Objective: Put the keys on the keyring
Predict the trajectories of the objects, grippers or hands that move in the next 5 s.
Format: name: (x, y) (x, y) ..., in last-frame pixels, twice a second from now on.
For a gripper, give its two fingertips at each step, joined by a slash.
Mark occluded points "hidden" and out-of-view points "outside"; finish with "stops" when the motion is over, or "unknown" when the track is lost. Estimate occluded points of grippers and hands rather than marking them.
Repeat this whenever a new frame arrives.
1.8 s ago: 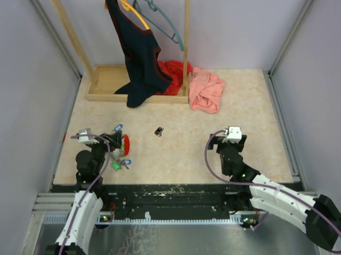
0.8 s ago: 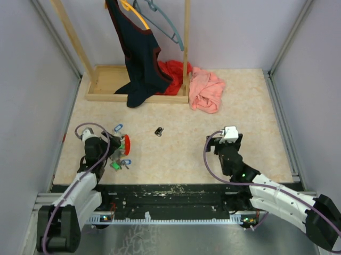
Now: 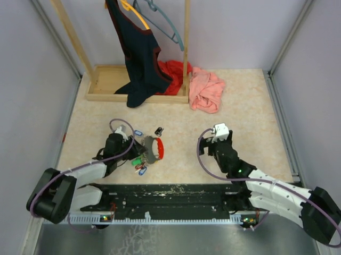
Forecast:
red-handled keyring with tagged keys: (150, 151) (167, 155) (173, 157) (173, 157) (173, 156) (176, 156) (177, 153) stops
robot's left gripper: (143, 151)/(147, 149) (167, 154)/(173, 153) (156, 146)/(164, 145) (139, 147)/(148, 145) (142, 150)/(150, 147) (147, 149)/(154, 146) (149, 139)/(155, 138) (155, 139)/(159, 138) (160, 142)/(163, 142) (163, 145)/(165, 145) (164, 146)/(164, 146)
robot's right gripper: (199, 140)/(218, 135) (187, 147)/(204, 138) (170, 156)/(185, 145) (166, 157)/(179, 151) (171, 154)/(176, 152) (174, 154)/(179, 150) (172, 152)/(175, 147) (172, 154)/(173, 148) stops

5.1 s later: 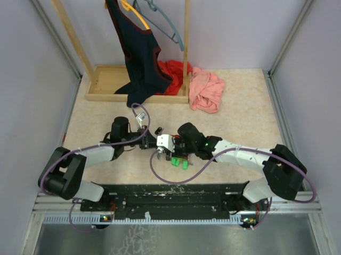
red-handled keyring with tagged keys: (175, 151) (173, 154) (166, 143) (165, 142) (165, 142) (165, 141) (165, 142) (166, 147) (168, 150) (170, 153) (170, 152)
robot's left gripper: (163, 145)/(163, 145) (164, 150)/(164, 150) (161, 143)/(161, 143) (160, 141)/(160, 141) (161, 141)/(161, 141) (161, 141)/(161, 141) (160, 142)/(160, 142) (155, 148)/(157, 145) (147, 143)/(155, 146) (157, 145)/(163, 152) (163, 149)/(166, 158)
robot's right gripper: (171, 153)/(172, 147) (166, 148)/(170, 139) (165, 150)/(168, 147) (164, 152)/(165, 150) (163, 150)/(164, 149) (162, 151)/(163, 149) (163, 150)/(163, 150) (168, 151)/(168, 151) (171, 154)/(171, 154) stops

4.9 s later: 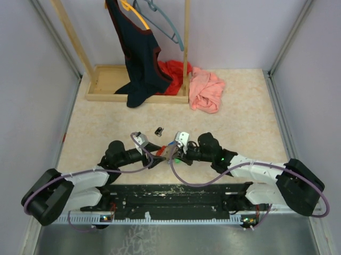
red-handled keyring with tagged keys: (169, 152) (171, 152) (173, 151) (173, 151) (173, 149) (172, 147) stops
robot's left gripper: (162, 149)/(166, 158) (168, 149)/(169, 156) (171, 155)/(171, 159) (174, 157)/(174, 160) (175, 156)/(175, 156) (170, 152)/(170, 152) (170, 154)/(170, 154) stops
robot's right gripper: (172, 155)/(172, 155) (175, 158)/(175, 158) (176, 159)/(176, 159) (175, 159)/(175, 159) (176, 158)/(176, 157) (178, 154)/(180, 150) (175, 153)/(176, 149) (173, 155)/(174, 153) stops

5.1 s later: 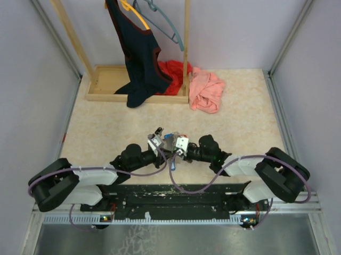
key with black tag: (159, 131) (159, 131) (159, 131) (159, 131) (159, 131) (159, 131) (159, 131) (159, 131) hidden (167, 124) (190, 138)
robot's left gripper: (172, 153)/(173, 154) (169, 150)/(170, 152) (170, 153)/(172, 157) (174, 154)/(175, 157) (175, 154)/(176, 156) (176, 154)/(176, 154) (167, 155)/(167, 155) (164, 156)/(164, 156) stops
robot's right gripper: (173, 152)/(173, 152) (176, 153)/(176, 153) (176, 153)/(176, 153) (176, 154)/(176, 154) (176, 155)/(176, 154) (176, 154)/(176, 153) (171, 145)/(175, 138) (163, 132)/(169, 126) (156, 133)/(164, 127) (171, 126)/(173, 125) (195, 136)/(196, 136)

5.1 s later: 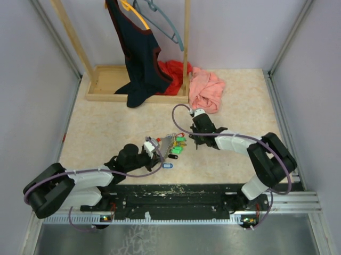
key with black tag: (195, 140) (198, 144) (198, 144) (192, 145) (187, 147) (179, 152) (176, 154) (175, 155) stops
robot's left gripper: (163, 158)/(163, 158) (163, 156)/(163, 156) (163, 156)/(163, 156) (164, 155)/(164, 155) (165, 151)/(165, 151) (167, 157)/(167, 157) stops
robot's right gripper: (197, 138)/(198, 138) (204, 142)/(204, 142) (198, 142)/(199, 142) (189, 142)/(189, 142) (182, 142)/(183, 141) (177, 151)/(177, 150) (174, 155)/(174, 154) (173, 153)/(173, 152) (173, 155)/(173, 154) stops

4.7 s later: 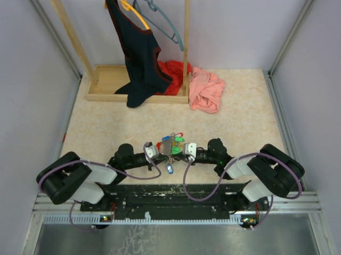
robot's right gripper: (172, 156)/(172, 156) (172, 156)/(172, 156) (170, 157)/(170, 157) (170, 159)/(170, 159) (171, 158)/(171, 158) (179, 152)/(179, 151) (197, 150)/(197, 150) (200, 141)/(201, 141) (197, 138)/(200, 137) (179, 146)/(182, 142) (171, 153)/(172, 149)

